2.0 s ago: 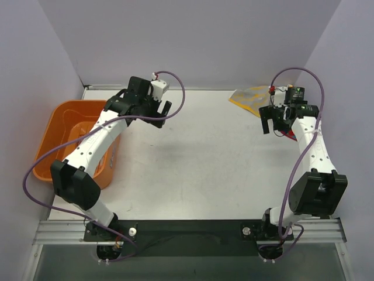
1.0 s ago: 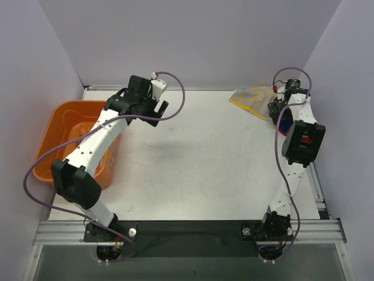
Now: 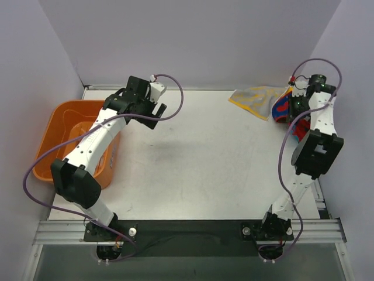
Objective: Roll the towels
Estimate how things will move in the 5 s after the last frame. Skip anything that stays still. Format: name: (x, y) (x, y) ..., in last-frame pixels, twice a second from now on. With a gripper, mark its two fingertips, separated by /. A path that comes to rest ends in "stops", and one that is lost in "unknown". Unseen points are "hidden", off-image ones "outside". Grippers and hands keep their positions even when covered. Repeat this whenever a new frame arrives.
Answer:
red and blue patterned towel: (292, 115) (246, 145) (216, 153) (212, 154) (212, 154) (205, 155) (191, 165) stops
robot's left gripper: (138, 113)/(154, 123) (131, 109)/(148, 113) (143, 127)/(158, 133) (167, 124)/(177, 132) (174, 129)/(182, 138) (170, 146)/(170, 146) (150, 158)/(156, 163) (158, 135)/(164, 139) (156, 134)/(164, 138) (156, 135)/(163, 138) (159, 132)/(166, 135)
robot's right gripper: (286, 121)/(288, 121) (229, 125)/(230, 125) (237, 143)/(246, 140) (246, 148)/(256, 147) (249, 151)/(258, 151) (253, 152)/(255, 152) (251, 153)/(256, 153) (247, 136)/(255, 137) (238, 140)/(245, 141) (237, 144)/(239, 144) (240, 146)/(241, 146)

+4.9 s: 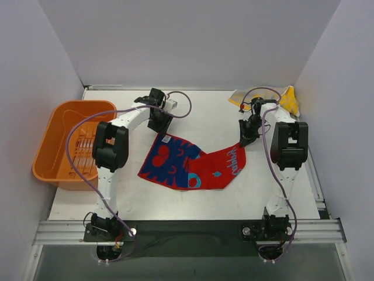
red and blue patterned towel: (191, 166) (191, 166) (198, 154) (203, 149) (199, 168) (198, 157) (198, 154) (198, 154) (197, 156) stops
robot's left gripper: (159, 132)/(165, 135) (162, 133)/(162, 133) (149, 117)/(149, 117) (137, 137)/(137, 137) (140, 134)/(140, 134) (140, 132)/(149, 134) (143, 138)/(149, 142) (144, 169)/(148, 173) (141, 175)/(147, 181) (141, 131)/(150, 136) (141, 128)/(150, 131)
robot's right gripper: (240, 147)/(241, 147) (242, 145)/(244, 146) (255, 131)/(256, 131) (262, 150)/(264, 149) (258, 146)/(259, 146) (251, 136)/(266, 133) (244, 156)/(250, 154) (246, 175)/(251, 172) (248, 179)/(256, 175) (248, 130)/(257, 128) (243, 133)/(250, 132)

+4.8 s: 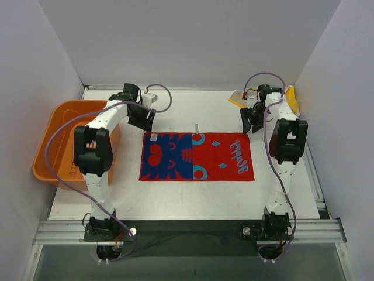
robot's left gripper: (141, 128)/(151, 132) (140, 130)/(149, 133) (141, 131)/(149, 134) (143, 130)/(149, 132) (146, 133)/(148, 134) (148, 133)/(148, 133) (146, 131)/(146, 131) (142, 143)/(142, 143) (146, 163)/(146, 163) (144, 149)/(144, 149) (143, 159)/(143, 159)
robot's right gripper: (244, 134)/(252, 133) (242, 134)/(248, 133) (243, 137)/(244, 136) (243, 137)/(244, 136) (243, 137)/(244, 136) (243, 136)/(244, 136) (245, 131)/(246, 130) (249, 144)/(250, 143) (249, 155)/(250, 154) (249, 149)/(250, 148) (252, 162)/(253, 161)

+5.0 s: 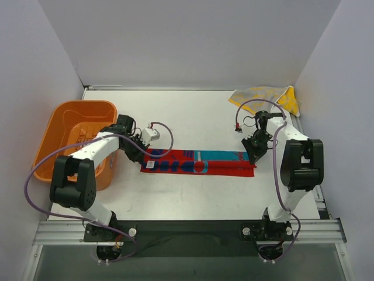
robot's left gripper: (143, 160)/(143, 160) (143, 164)/(143, 164) (144, 146)/(144, 146) (144, 143)/(144, 143) (145, 134)/(145, 134) (144, 148)/(144, 148) (144, 157)/(144, 157) (143, 154)/(143, 154) (144, 160)/(144, 160) (140, 160)/(144, 167) (144, 159)/(147, 162)
robot's right gripper: (252, 163)/(253, 163) (250, 165)/(251, 165) (252, 153)/(253, 152) (252, 150)/(253, 150) (253, 144)/(254, 144) (252, 158)/(254, 157) (250, 160)/(251, 160) (251, 159)/(252, 158) (251, 163)/(252, 162) (252, 170)/(258, 166) (248, 169)/(252, 167)

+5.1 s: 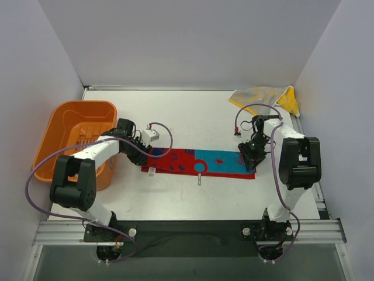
robot's left gripper: (144, 161)/(147, 163) (143, 164)/(145, 167) (146, 156)/(150, 162) (145, 163)/(148, 169) (145, 165)/(147, 170) (146, 168)/(146, 168) (145, 167)/(145, 167) (143, 160)/(143, 160) (143, 166)/(143, 166) (141, 158)/(146, 166) (147, 152)/(151, 155)
robot's right gripper: (248, 170)/(252, 168) (253, 166)/(256, 165) (253, 162)/(257, 160) (253, 165)/(259, 165) (251, 167)/(253, 167) (253, 166)/(255, 167) (253, 165)/(254, 166) (253, 165)/(254, 165) (248, 172)/(250, 173) (250, 164)/(256, 166) (245, 155)/(248, 155)

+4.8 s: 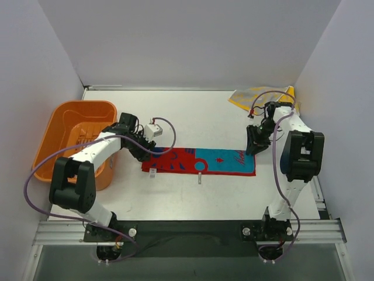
red and blue patterned towel: (199, 161) (205, 158) (210, 155) (211, 155) (212, 155) (209, 155) (202, 155) (200, 156) stops
robot's left gripper: (145, 154)/(150, 159) (151, 153)/(154, 156) (154, 147)/(160, 153) (152, 148)/(159, 155) (151, 149)/(158, 155) (147, 145)/(158, 153) (144, 148)/(156, 155) (143, 151)/(155, 158) (143, 151)/(155, 159) (148, 151)/(158, 159) (158, 157)/(165, 162)
robot's right gripper: (247, 154)/(251, 155) (248, 148)/(252, 148) (256, 147)/(265, 148) (256, 152)/(264, 152) (262, 154)/(263, 154) (246, 143)/(248, 143) (220, 152)/(221, 151) (212, 153)/(214, 152) (209, 154)/(210, 154) (215, 148)/(220, 149) (224, 160)/(226, 160)

